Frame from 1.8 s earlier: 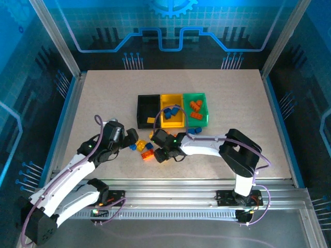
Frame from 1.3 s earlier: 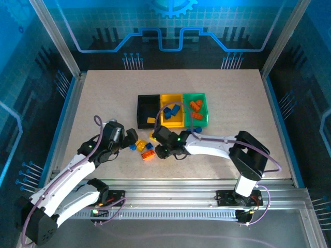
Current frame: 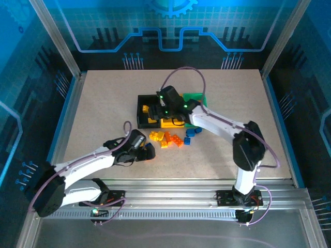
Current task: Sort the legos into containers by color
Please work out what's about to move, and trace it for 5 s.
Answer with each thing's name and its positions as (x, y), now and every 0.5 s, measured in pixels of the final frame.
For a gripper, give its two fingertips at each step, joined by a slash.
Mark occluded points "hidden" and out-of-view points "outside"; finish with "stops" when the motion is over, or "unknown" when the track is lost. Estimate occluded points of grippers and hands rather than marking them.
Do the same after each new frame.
long orange brick: (148, 154) hidden (157, 159) (160, 160) hidden (198, 105) (197, 110) (196, 114) stops
robot's left gripper: (134, 156)/(151, 153) (142, 155)/(156, 155) (151, 152)/(167, 154) (155, 154)/(166, 156) (161, 147)/(172, 150) (183, 114)/(194, 115) (188, 99)/(204, 99) (172, 105)/(189, 102) (142, 139)/(158, 135) (136, 145)/(152, 141) (132, 146)/(149, 142)
robot's right gripper: (152, 112)/(166, 109) (165, 121)/(179, 118) (169, 121)/(184, 119) (175, 119)/(189, 118) (186, 118)/(201, 118) (198, 122)/(213, 124) (199, 125)/(214, 127) (190, 134)/(203, 135) (185, 137)/(196, 139) (186, 139)/(195, 141) (189, 136)/(194, 137)

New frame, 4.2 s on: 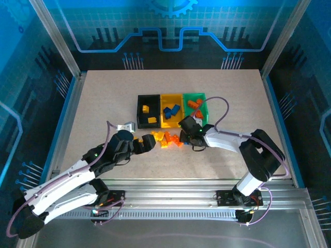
small blue brick: (187, 141) hidden hidden hidden hidden (168, 104) stops
yellow brick: (136, 141) (136, 141) (136, 141) (136, 141) hidden hidden (136, 151) (136, 152) (136, 152) (141, 129) (148, 110)
small blue brick: hidden hidden hidden hidden (133, 146) (133, 146) hidden (130, 156) stops
robot's left gripper: (137, 142)/(153, 139) (135, 145)/(151, 141) (130, 147)/(147, 143) (120, 152)/(137, 145) (123, 147)/(135, 140) (128, 146)/(137, 141) (124, 163)/(137, 158) (126, 148)/(138, 144) (131, 147)/(136, 145) (135, 127)/(139, 125) (142, 103)/(150, 101)
robot's right gripper: (184, 137)/(195, 139) (188, 140)/(194, 141) (182, 126)/(187, 126) (167, 107)/(176, 106) (168, 107)/(182, 107) (177, 114)/(191, 115) (179, 115)/(193, 116) (180, 115)/(194, 116) (183, 114)/(196, 116) (185, 114)/(199, 116) (188, 116)/(202, 117)

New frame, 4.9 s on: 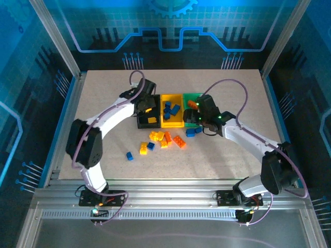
long orange brick: (179, 142) (179, 142) (179, 142) (179, 142) (179, 142) (179, 142) (179, 142) (179, 140) (180, 137) (181, 134) hidden
yellow brick: (148, 109) (150, 113) (151, 115) (151, 115) hidden (151, 115) hidden hidden hidden (151, 115) (151, 115)
small blue brick: (130, 156) (130, 156) hidden (131, 156) hidden (174, 118) stops
robot's left gripper: (143, 104)/(147, 102) (135, 111)/(152, 107) (123, 154)/(136, 150) (126, 157)/(134, 154) (138, 141)/(142, 140) (168, 106)/(174, 106) (160, 105)/(178, 101) (137, 136)/(153, 130) (131, 140)/(147, 134) (129, 143)/(146, 136) (126, 147)/(143, 139)
robot's right gripper: (187, 115)/(201, 117) (190, 119)/(204, 121) (189, 121)/(203, 124) (189, 122)/(203, 124) (191, 123)/(205, 125) (193, 125)/(207, 128) (188, 131)/(200, 131) (176, 138)/(184, 135) (175, 143)/(183, 139) (178, 145)/(183, 142) (192, 112)/(198, 112)

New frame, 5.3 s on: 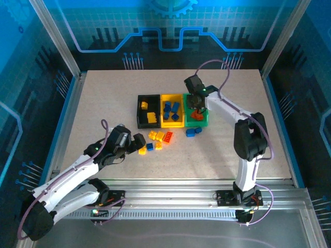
long yellow brick: (142, 149) (142, 149) hidden hidden hidden (142, 144) (150, 112) (152, 109) stops
small blue brick: (150, 147) (150, 147) (150, 147) (151, 145) (152, 141) (151, 138) (151, 138) (151, 138) hidden hidden hidden
robot's left gripper: (125, 148)/(141, 140) (131, 151)/(145, 147) (134, 154)/(146, 154) (136, 151)/(144, 151) (136, 143)/(144, 143) (137, 145)/(142, 145) (144, 107)/(149, 106) (143, 105)/(160, 101) (142, 132)/(160, 129) (135, 143)/(152, 139) (135, 145)/(151, 141)
robot's right gripper: (193, 104)/(199, 104) (188, 105)/(203, 106) (190, 112)/(204, 112) (191, 111)/(205, 111) (190, 111)/(204, 112) (190, 111)/(204, 112) (193, 117)/(207, 118) (192, 123)/(207, 124) (185, 134)/(201, 134) (185, 136)/(198, 138) (186, 133)/(194, 134)

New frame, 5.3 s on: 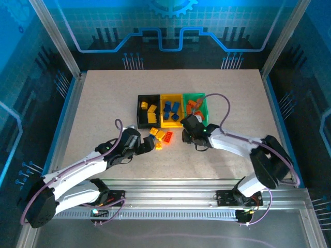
small blue brick: (151, 138) (151, 138) (151, 138) hidden hidden hidden hidden (174, 115) stops
robot's left gripper: (134, 147)/(150, 143) (132, 150)/(148, 145) (134, 149)/(150, 146) (142, 141)/(155, 141) (144, 138)/(154, 139) (147, 138)/(152, 139) (168, 111)/(173, 111) (167, 106)/(181, 106) (155, 123)/(172, 122) (136, 148)/(152, 144) (135, 149)/(151, 145)
robot's right gripper: (187, 135)/(194, 136) (169, 113)/(177, 113) (167, 107)/(181, 107) (175, 114)/(190, 114) (178, 114)/(192, 114) (179, 115)/(194, 115) (188, 124)/(202, 126) (194, 131)/(208, 133) (193, 135)/(208, 136) (191, 128)/(202, 129) (195, 128)/(200, 129)

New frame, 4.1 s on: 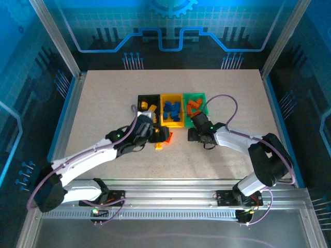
small yellow brick: (159, 146) (159, 146) (159, 146) (159, 146) (159, 146) (159, 146) hidden hidden hidden hidden (145, 113)
robot's left gripper: (149, 132)/(166, 131) (135, 148)/(151, 145) (135, 149)/(151, 145) (134, 149)/(151, 145) (134, 151)/(151, 147) (146, 150)/(160, 150) (151, 146)/(162, 147) (152, 145)/(162, 146) (150, 145)/(155, 145) (146, 109)/(152, 108) (142, 107)/(159, 103)
robot's right gripper: (193, 135)/(207, 136) (191, 128)/(201, 128) (196, 130)/(201, 130) (184, 118)/(190, 118) (166, 106)/(175, 105) (175, 109)/(189, 109) (185, 120)/(199, 121) (186, 120)/(200, 120) (186, 122)/(200, 122) (188, 123)/(201, 124) (186, 128)/(201, 129)

